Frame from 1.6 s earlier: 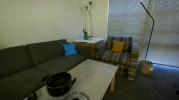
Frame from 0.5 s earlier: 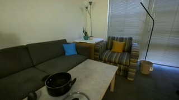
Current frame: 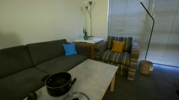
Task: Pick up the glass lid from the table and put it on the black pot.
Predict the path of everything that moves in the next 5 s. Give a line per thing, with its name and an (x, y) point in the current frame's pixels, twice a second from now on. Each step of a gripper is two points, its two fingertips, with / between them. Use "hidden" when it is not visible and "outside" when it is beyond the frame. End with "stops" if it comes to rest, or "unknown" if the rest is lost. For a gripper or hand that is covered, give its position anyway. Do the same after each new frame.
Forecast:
gripper: outside (36, 39)/(18, 36) (48, 67)/(31, 62) (49, 62)/(32, 58) (61, 70)/(44, 67) (73, 84)/(57, 83) (73, 84)/(58, 83) (62, 82)/(52, 77) (63, 85)/(55, 79) (67, 90)/(64, 82) outside/(74, 92)

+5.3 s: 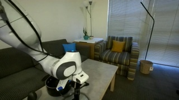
gripper: outside/(79, 93) outside/(74, 94) outside/(70, 99) outside/(71, 99) outside/(76, 94) outside/(78, 95) outside/(81, 96) outside/(76, 95) outside/(73, 98) outside outside

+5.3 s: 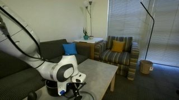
glass lid: (79, 99) (80, 96) (80, 93) (76, 88) (68, 82) (64, 77) (62, 78) (59, 79) (57, 79) (58, 79) (59, 78)
gripper: outside/(77, 99) (80, 98)/(79, 95) (81, 91)/(80, 89) (74, 85)/(73, 82) (67, 78)/(66, 76) (63, 72)/(62, 70) (62, 72)/(60, 70) (61, 77)/(59, 75) (58, 76)/(56, 75) (59, 76)/(56, 75) (60, 74)/(57, 73)

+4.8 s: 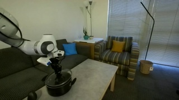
glass lid: (58, 77) (59, 78) (60, 78) (59, 79) (58, 79) (58, 79) (56, 78) (54, 78) (55, 77) (57, 78) (57, 79)
gripper: (59, 75)/(57, 73) (61, 75)/(58, 74) (61, 75)/(58, 74) (60, 76)/(58, 75) (60, 77)/(58, 75) (60, 76)/(57, 75) (57, 75)/(54, 74) (55, 74)/(52, 73) (57, 74)/(54, 73) (60, 74)/(57, 74) (59, 76)/(56, 76)

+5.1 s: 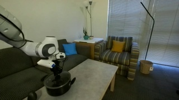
glass lid: (57, 79) (57, 79) (57, 77) (58, 77) (59, 76) (59, 77) (58, 78) stops
gripper: (59, 76)/(56, 76) (59, 76)/(55, 75) (59, 74)/(56, 74) (59, 73)/(56, 73) (61, 73)/(58, 72) (61, 74)/(58, 73) (59, 75)/(56, 74) (60, 74)/(56, 73) (61, 74)/(54, 72) (62, 73)/(55, 72) (62, 69)/(56, 68)

